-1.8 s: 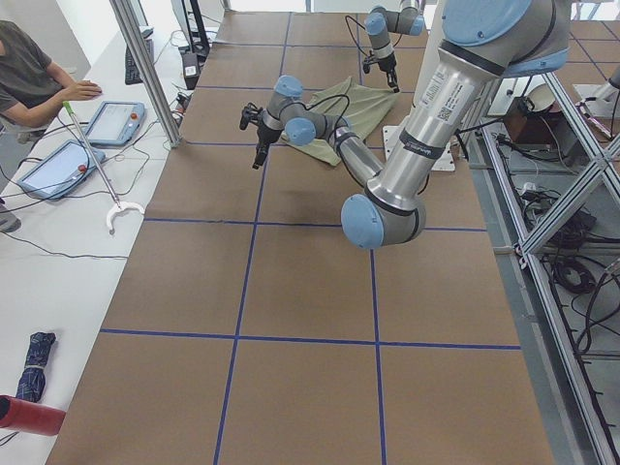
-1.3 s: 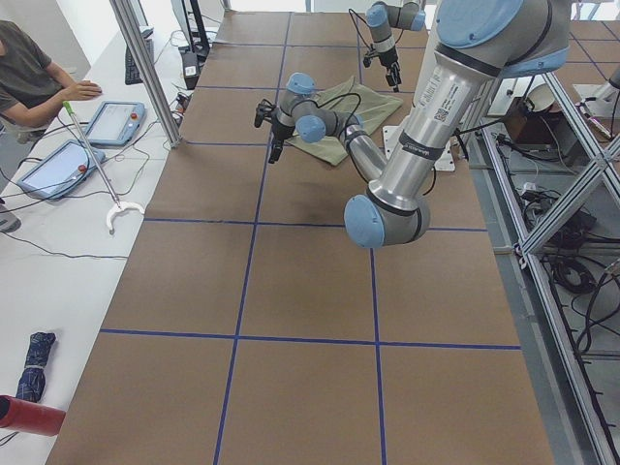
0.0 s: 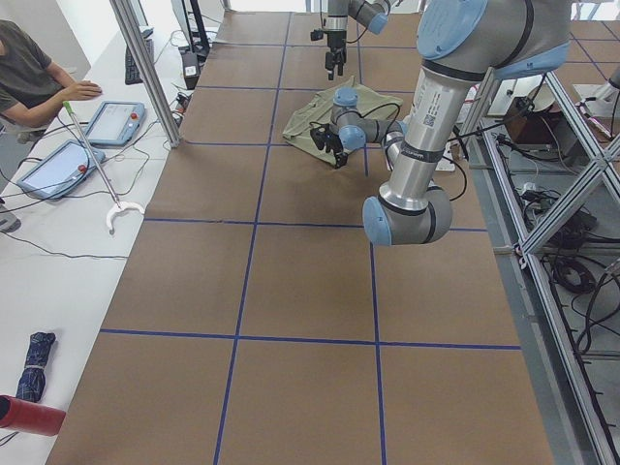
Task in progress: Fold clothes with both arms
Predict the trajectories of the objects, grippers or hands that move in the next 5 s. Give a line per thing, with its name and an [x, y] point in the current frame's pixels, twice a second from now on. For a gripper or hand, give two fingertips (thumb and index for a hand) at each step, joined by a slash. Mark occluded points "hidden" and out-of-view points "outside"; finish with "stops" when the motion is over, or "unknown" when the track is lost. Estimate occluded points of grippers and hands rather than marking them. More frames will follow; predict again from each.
olive green shirt: [338, 119] [337, 119] [336, 119] [322, 126] [303, 134] [289, 141] [284, 141] [280, 141] stops
robot's left gripper: [336, 168]/[328, 153] [334, 164]/[331, 159] [330, 160]/[330, 160] [298, 167]/[298, 166] [254, 167]/[253, 167] [224, 157]/[224, 157] [212, 149]/[212, 148] [211, 152]/[213, 139] [230, 157]/[233, 139] [254, 152]/[258, 133] [264, 154]/[268, 135]
robot's right gripper: [331, 81]/[339, 77] [330, 81]/[339, 77] [329, 80]/[338, 76] [325, 78]/[334, 75] [323, 80]/[332, 76] [322, 84]/[331, 79] [321, 87]/[330, 82] [320, 90]/[328, 84] [313, 100]/[318, 92] [317, 117]/[319, 105] [329, 125]/[329, 112]

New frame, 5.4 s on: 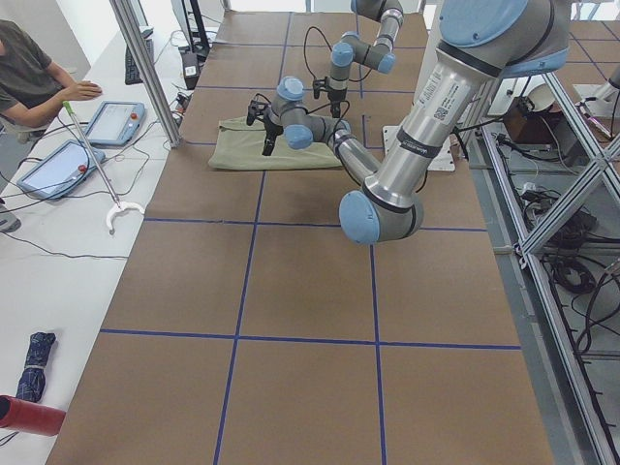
robot's left gripper: [265, 155]/[269, 136] [268, 156]/[272, 137] [270, 156]/[274, 137] [273, 156]/[277, 137] [273, 155]/[277, 136] [273, 145]/[278, 126] [274, 139]/[279, 119] [272, 136]/[277, 116] stops
robot's right gripper: [335, 127]/[333, 114] [335, 124]/[334, 114] [333, 118]/[332, 112] [334, 111]/[332, 102] [321, 111]/[319, 101] [308, 125]/[306, 112] [301, 127]/[299, 115] [297, 125]/[295, 117] stops

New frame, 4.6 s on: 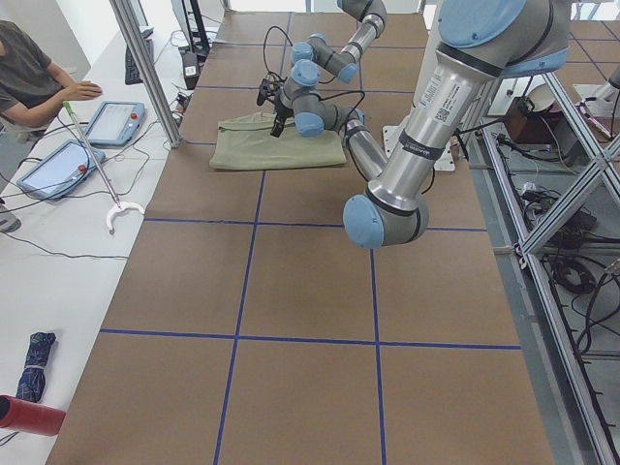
robot's right gripper: [296, 125]/[295, 120] [298, 126]/[297, 121] [297, 123]/[297, 123] [295, 117]/[295, 117] [298, 113]/[298, 111] [291, 110]/[289, 99] [277, 116]/[275, 102] [272, 119]/[270, 105] [264, 120]/[263, 106] [252, 110]/[252, 95] [243, 109]/[243, 95]

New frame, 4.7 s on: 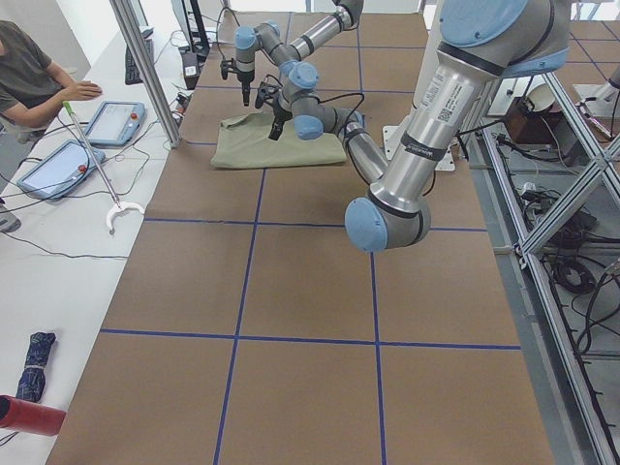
robot's left gripper: [271, 138]/[276, 117] [267, 139]/[272, 118] [266, 139]/[272, 118] [266, 140]/[272, 119] [266, 141]/[272, 121] [267, 140]/[273, 119] [290, 139]/[291, 117] [329, 141]/[320, 123] [342, 153]/[331, 136] [348, 163]/[337, 147] [348, 164]/[339, 150]
robot's right gripper: [247, 107]/[247, 93] [242, 119]/[242, 104] [240, 127]/[239, 112] [238, 126]/[238, 111] [234, 119]/[235, 104] [228, 108]/[230, 93] [252, 93]/[253, 81] [287, 74]/[287, 65] [293, 76]/[294, 66] [295, 79]/[296, 69] [296, 81]/[297, 71]

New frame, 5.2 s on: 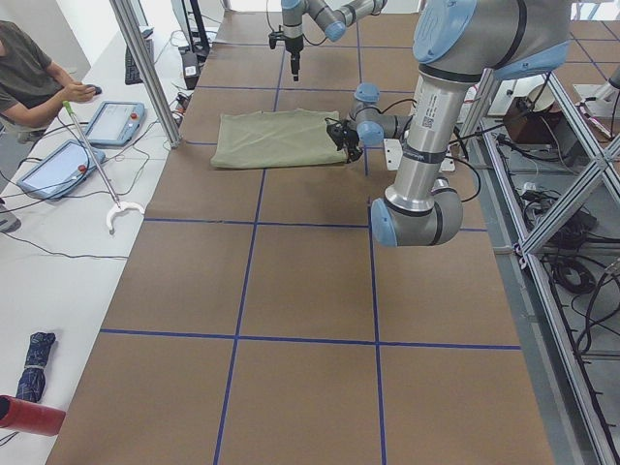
hand on the left: outside outside [4, 34]/[5, 23] [4, 31]/[5, 21] [5, 28]/[6, 19] [6, 27]/[7, 18] [6, 27]/[6, 17] [5, 27]/[6, 17] [7, 28]/[8, 18] [19, 32]/[18, 25] [31, 37]/[29, 32]
robot's left gripper: [347, 163]/[339, 151] [345, 162]/[339, 153] [345, 162]/[338, 153] [344, 162]/[339, 154] [343, 160]/[341, 157] [343, 155]/[343, 154] [344, 152]/[344, 151] stops
robot's right gripper: [296, 82]/[297, 71] [296, 82]/[297, 71] [296, 82]/[297, 71] [296, 82]/[297, 71] [296, 82]/[298, 71] [298, 83]/[300, 73] [312, 98]/[317, 87] [321, 110]/[329, 101] [328, 120]/[336, 109] [332, 123]/[341, 112] [334, 123]/[342, 113]

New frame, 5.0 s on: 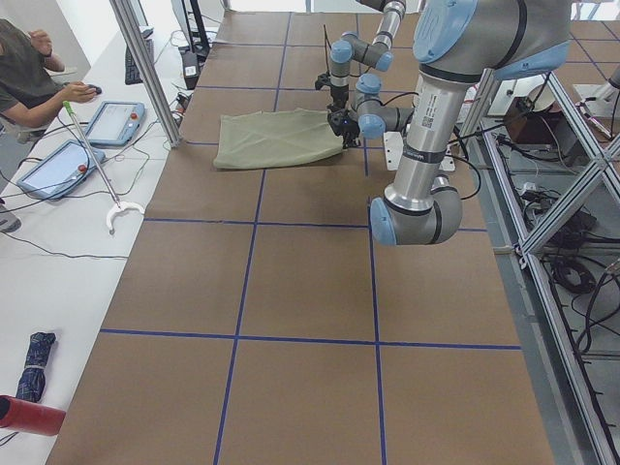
olive green shirt: [279, 139] [279, 139] [279, 138] [279, 138] [287, 138] [298, 138] [313, 139] [311, 140] [302, 141] [294, 142] [290, 142]
hand on the right: [84, 84]/[96, 88] [84, 84]/[96, 88] [84, 84]/[96, 88] [84, 84]/[96, 88] [84, 84]/[96, 88] [84, 84]/[96, 88] [84, 84]/[96, 88] [84, 84]/[95, 88] [67, 67]/[78, 71] [51, 51]/[60, 55] outside
hand on the left: [31, 37]/[29, 32] [67, 55]/[68, 55] [91, 68]/[95, 70] [91, 70]/[95, 72] [91, 70]/[95, 73] [91, 71]/[95, 74] [91, 71]/[95, 74] [91, 71]/[95, 74] [91, 71]/[95, 74] [91, 71]/[95, 74] outside
robot's left gripper: [344, 149]/[343, 148] [343, 149]/[342, 148] [342, 149]/[342, 148] [341, 148]/[340, 147] [347, 145]/[346, 144] [371, 142]/[370, 141] [377, 134]/[377, 133] [352, 134]/[351, 133] [324, 138]/[324, 136] [299, 139]/[298, 137] [256, 143]/[254, 137]
robot's right gripper: [334, 123]/[342, 113] [334, 124]/[342, 115] [335, 122]/[338, 119] [333, 120]/[333, 119] [339, 114]/[340, 114] [363, 111]/[363, 111] [364, 111]/[364, 110] [338, 104]/[339, 103] [321, 107]/[322, 107] [299, 108]/[299, 108] [267, 113]/[274, 111]

